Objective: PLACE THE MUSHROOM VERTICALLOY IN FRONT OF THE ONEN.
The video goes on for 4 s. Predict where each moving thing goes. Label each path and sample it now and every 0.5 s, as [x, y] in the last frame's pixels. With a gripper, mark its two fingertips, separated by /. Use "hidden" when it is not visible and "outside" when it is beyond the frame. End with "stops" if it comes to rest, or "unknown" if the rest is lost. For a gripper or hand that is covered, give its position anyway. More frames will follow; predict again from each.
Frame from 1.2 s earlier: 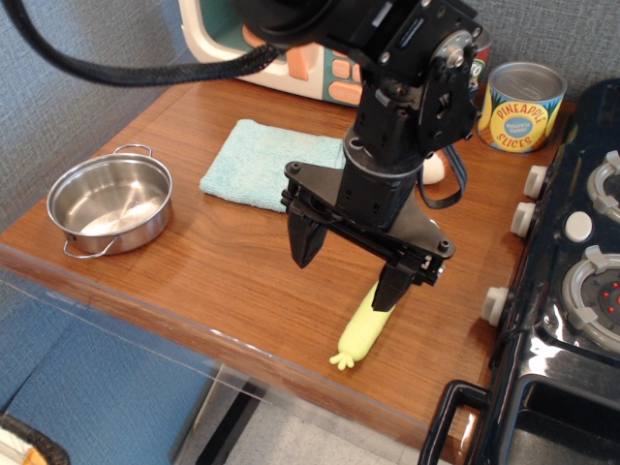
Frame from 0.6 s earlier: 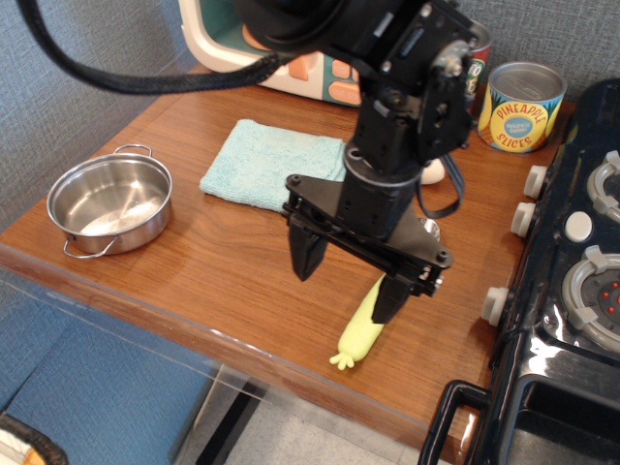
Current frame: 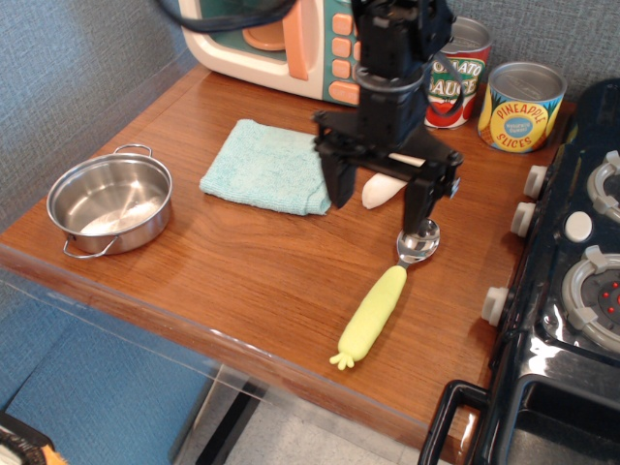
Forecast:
white plush mushroom with brown cap: [405, 170] [405, 169] [403, 169] [381, 130] [308, 87] [201, 80] [191, 103] [193, 110] [194, 114]
black robot gripper: [339, 206]/[412, 232] [371, 178]/[429, 202] [368, 181]/[412, 201] [356, 144]/[384, 157] [283, 99]/[312, 111] [176, 97]/[202, 108] [166, 124]/[196, 133] [160, 91]/[205, 102] [154, 74]/[207, 87]

